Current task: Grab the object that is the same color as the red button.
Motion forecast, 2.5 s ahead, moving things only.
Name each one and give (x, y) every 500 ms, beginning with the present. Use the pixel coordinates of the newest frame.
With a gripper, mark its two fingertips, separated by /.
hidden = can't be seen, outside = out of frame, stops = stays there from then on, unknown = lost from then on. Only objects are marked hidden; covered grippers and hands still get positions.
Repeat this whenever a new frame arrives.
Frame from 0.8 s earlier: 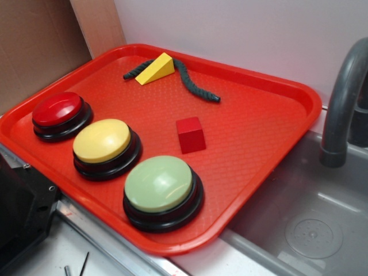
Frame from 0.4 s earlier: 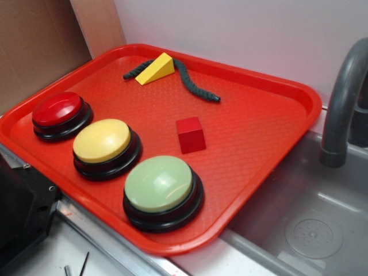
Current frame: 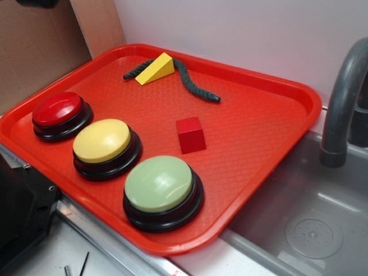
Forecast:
red cube: (191, 135) (191, 135) (191, 135) (193, 135) (204, 130) (200, 129)
robot's right gripper: outside/(44, 4) (60, 44)/(114, 42) (133, 99)/(184, 89) (174, 140)/(222, 130) (192, 141)/(233, 133) (180, 132)/(216, 128)

